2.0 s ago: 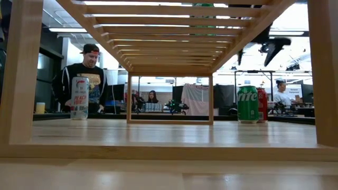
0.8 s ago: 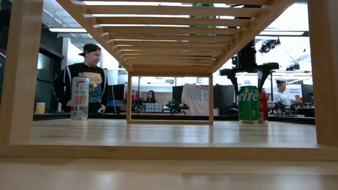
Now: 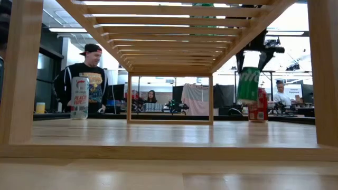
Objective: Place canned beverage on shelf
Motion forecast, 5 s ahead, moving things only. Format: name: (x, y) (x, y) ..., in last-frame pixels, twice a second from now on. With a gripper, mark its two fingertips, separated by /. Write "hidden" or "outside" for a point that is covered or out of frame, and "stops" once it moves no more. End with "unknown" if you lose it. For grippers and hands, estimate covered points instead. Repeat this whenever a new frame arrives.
green Sprite can: (248, 85) hidden hidden hidden hidden hidden (165, 7) (167, 13) (169, 19) stops
right gripper: (240, 74)/(259, 73) outside outside outside outside outside outside outside (155, 7)/(183, 7) stops

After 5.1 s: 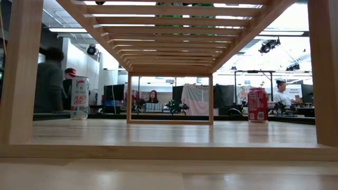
red soda can: (258, 105) (258, 105) (258, 105) (258, 105) (258, 105) (258, 105) (258, 105) (258, 105) (258, 105) (258, 105) (257, 85)
right gripper: (155, 8)/(184, 8) (154, 7)/(186, 7) outside outside outside outside (283, 31)/(313, 33) (252, 67)/(277, 69) (245, 93)/(268, 93) (247, 101)/(267, 100) (247, 79)/(268, 75)

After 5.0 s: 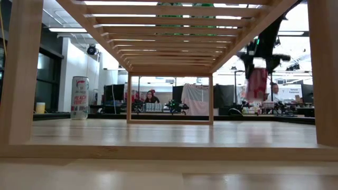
red soda can: (257, 85) (240, 12) hidden hidden hidden hidden hidden hidden hidden hidden hidden
right gripper: (247, 79)/(268, 75) (231, 3)/(255, 3) outside outside outside outside outside outside outside outside outside

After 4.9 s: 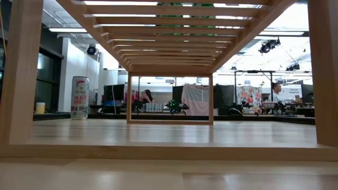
red soda can: hidden hidden hidden hidden (212, 7) (213, 10) (214, 11) (214, 12) (215, 12) (220, 12) (222, 13)

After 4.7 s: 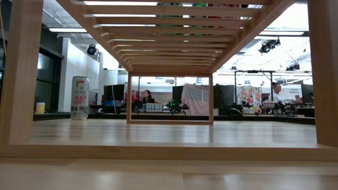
red soda can: (222, 13) (222, 13) (222, 13) (222, 13) (222, 13) (220, 13) (216, 13) stops
right gripper: outside outside outside outside (252, 13)/(264, 14) (242, 13)/(251, 14) (231, 13)/(236, 13) (229, 13)/(234, 13) outside outside outside

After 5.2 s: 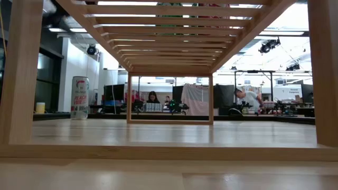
white Celsius Peach Vibe can: (80, 98) (80, 98) (80, 98) (80, 98) (82, 93) (93, 70) (102, 51) hidden hidden hidden hidden
left gripper: (71, 33)/(93, 33) (70, 65)/(91, 67) (70, 72)/(92, 74) (70, 79)/(93, 82) (73, 80)/(95, 83) (84, 58)/(103, 58) (92, 40)/(109, 38) outside outside outside outside

